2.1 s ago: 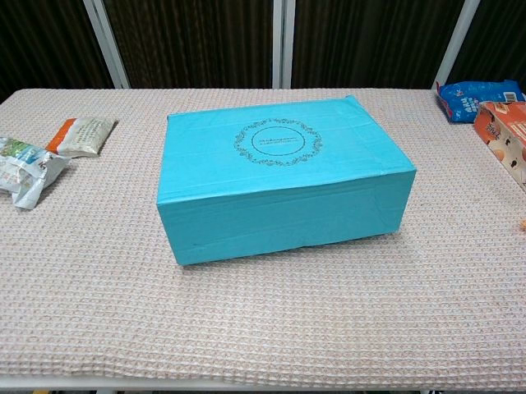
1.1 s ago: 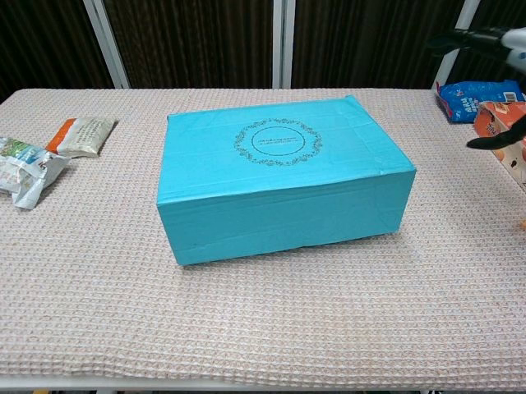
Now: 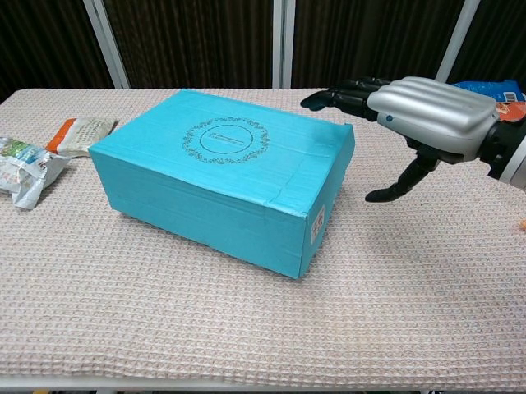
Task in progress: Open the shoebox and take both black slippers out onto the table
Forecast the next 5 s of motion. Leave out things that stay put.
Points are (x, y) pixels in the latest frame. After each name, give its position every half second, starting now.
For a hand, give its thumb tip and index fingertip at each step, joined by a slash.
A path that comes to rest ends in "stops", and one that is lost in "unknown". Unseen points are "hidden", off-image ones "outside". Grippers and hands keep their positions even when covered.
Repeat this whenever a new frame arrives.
turquoise shoebox: (226, 175) (226, 175) (214, 170) (224, 140) (250, 139) (257, 146) (253, 161) stops
black slipper: hidden hidden hidden (244, 174) (267, 172) (269, 172) (269, 171) (270, 171) (266, 165) (259, 155) (296, 87)
black slipper: hidden hidden hidden (237, 154) (253, 158) stops
right robot hand: (368, 198)/(302, 104) (342, 182)/(290, 108) (333, 155)/(295, 120) (354, 91)/(357, 69) (367, 65)/(391, 56) (389, 17)/(421, 4) (431, 47)/(442, 0) (358, 131)/(320, 61) (297, 163)/(253, 112) (285, 145)/(236, 124) (337, 76)/(284, 38)

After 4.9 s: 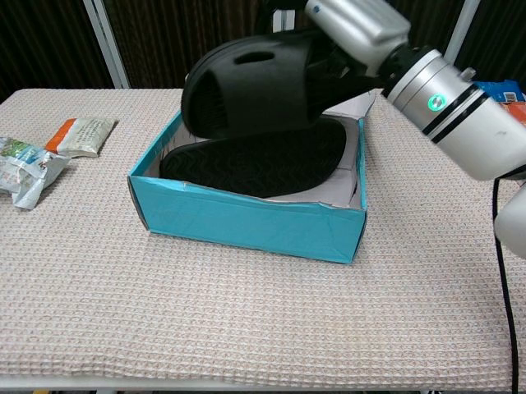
black slipper: (275, 85) (433, 104) (463, 142) (461, 158) stops
black slipper: (254, 158) (254, 158) (254, 158) (254, 158) (254, 158) (254, 158) (254, 158) (254, 160) (253, 137) (206, 69) (60, 59)
left robot hand: outside outside (79, 64)/(86, 0) (145, 78)/(168, 12) (221, 117)/(250, 54) (228, 158)/(249, 105) (218, 169)/(234, 124) (226, 172)/(237, 132) (229, 158)/(232, 120) (170, 98)/(163, 55) (27, 76)/(19, 34)
right robot hand: (316, 72)/(260, 37) (472, 98)/(441, 44) (502, 113)/(463, 42) outside outside outside outside outside outside outside outside

